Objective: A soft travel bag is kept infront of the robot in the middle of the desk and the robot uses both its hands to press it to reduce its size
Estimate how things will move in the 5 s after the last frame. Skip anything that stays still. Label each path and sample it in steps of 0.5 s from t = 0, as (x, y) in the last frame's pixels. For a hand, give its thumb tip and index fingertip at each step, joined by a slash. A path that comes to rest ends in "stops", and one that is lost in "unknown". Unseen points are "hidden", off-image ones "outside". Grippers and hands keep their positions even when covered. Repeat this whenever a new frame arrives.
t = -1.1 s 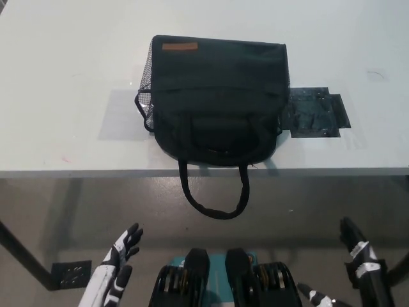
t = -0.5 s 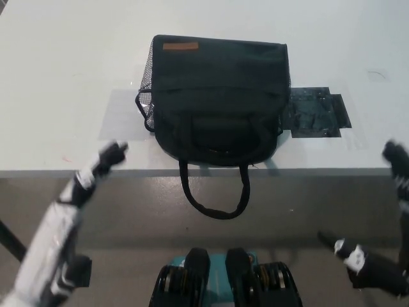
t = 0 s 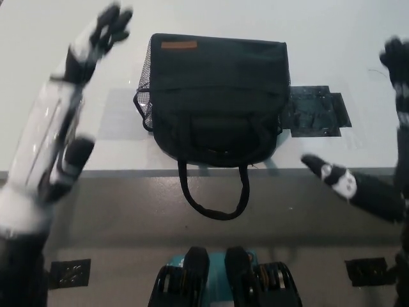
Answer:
black soft travel bag: (217, 102) (217, 102) (217, 102) (217, 102) (217, 102) (217, 102) (217, 102) (215, 116) (212, 132) (208, 131) (205, 126)
left robot hand: (87, 139)/(116, 5) (121, 16)/(131, 0) outside outside outside (179, 0)/(194, 0) (207, 5)/(215, 0) (207, 61)/(216, 43) (196, 92)/(202, 73) (158, 80)/(180, 72) (105, 65)/(152, 69)
right robot hand: (303, 158)/(396, 40) (260, 69)/(338, 0) (213, 5)/(294, 0) (209, 0)/(279, 0) (206, 0)/(267, 0) (204, 8)/(256, 0) (207, 30)/(254, 0) (207, 77)/(247, 43) (205, 103)/(245, 73) (218, 94)/(250, 72) (242, 77)/(265, 68)

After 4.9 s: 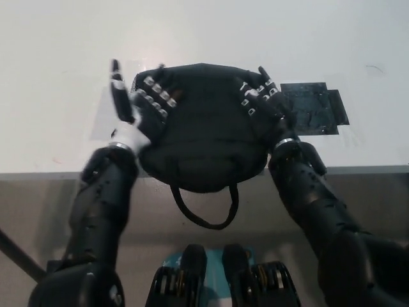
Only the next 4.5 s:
black soft travel bag: (204, 127) (210, 122) (226, 118) (236, 120) stops
left robot hand: (115, 60)/(162, 65) (64, 84)/(112, 84) (95, 39)/(143, 45) (84, 20)/(136, 24) (42, 0)/(109, 0) (15, 107)/(106, 53) (19, 275)/(108, 151) (43, 291)/(100, 197) (76, 239)/(111, 196) (80, 224)/(112, 184)
right robot hand: (236, 79)/(260, 67) (269, 68)/(284, 71) (285, 55)/(309, 45) (309, 30)/(349, 8) (321, 0)/(375, 0) (358, 82)/(408, 58) (370, 224)/(407, 151) (337, 271)/(401, 169) (308, 260)/(360, 186) (309, 249)/(360, 177)

